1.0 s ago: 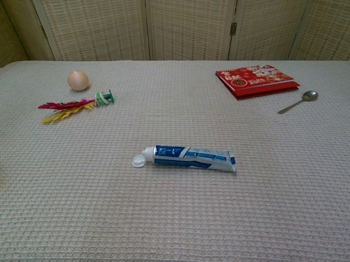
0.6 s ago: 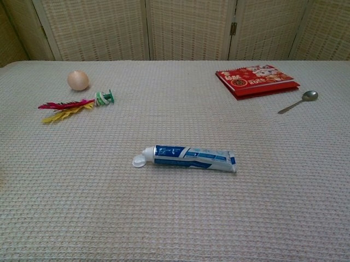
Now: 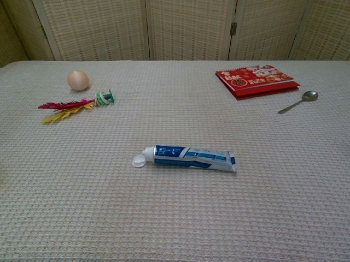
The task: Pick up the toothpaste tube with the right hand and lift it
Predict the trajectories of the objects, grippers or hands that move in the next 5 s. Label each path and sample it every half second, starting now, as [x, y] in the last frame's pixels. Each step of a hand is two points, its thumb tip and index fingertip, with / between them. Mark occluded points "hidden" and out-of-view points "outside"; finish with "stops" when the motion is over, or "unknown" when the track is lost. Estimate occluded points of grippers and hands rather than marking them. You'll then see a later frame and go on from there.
blue and white toothpaste tube: [188, 158] [188, 158] [188, 158] [188, 158] [189, 153] [189, 152] [183, 149] [159, 131] [133, 120] [119, 119] [113, 116]
left robot hand: outside outside outside outside outside outside outside outside [21, 111]/[45, 33] [36, 107]/[59, 25] [51, 108]/[73, 21]
right robot hand: outside [286, 149]/[248, 91] [222, 160]/[193, 118] [197, 163]/[178, 136] [193, 158]/[178, 137] [189, 158]/[179, 141] [183, 155]/[174, 138] [161, 137]/[152, 118] [138, 128]/[131, 105] [125, 128]/[120, 103] [119, 126]/[115, 102]

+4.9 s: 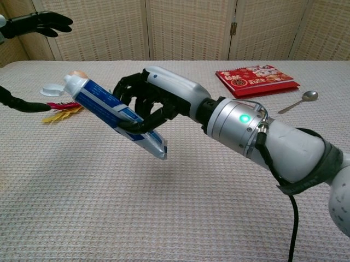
blue and white toothpaste tube: [113, 115] [113, 122] [110, 126] [116, 126] [106, 126] [88, 122] [75, 121] [72, 121] [72, 121] [107, 126] [162, 147]
left robot hand: [50, 108]/[72, 22] [56, 106]/[78, 18] [60, 102]/[82, 11] [51, 83]/[64, 5] [41, 9]/[69, 6] [55, 19]/[96, 24] [74, 43]/[106, 38] [80, 47]/[109, 43] [80, 49]/[110, 44] [54, 25]/[88, 27] [44, 38]/[73, 34]
right robot hand: [119, 124]/[115, 100] [119, 132]/[114, 107] [116, 140]/[112, 112] [123, 138]/[119, 112] [114, 139]/[110, 112] [96, 136]/[93, 108] [81, 134]/[80, 106] [76, 132]/[75, 105] [75, 131]/[74, 105] [113, 136]/[107, 111] [169, 154]/[155, 135]

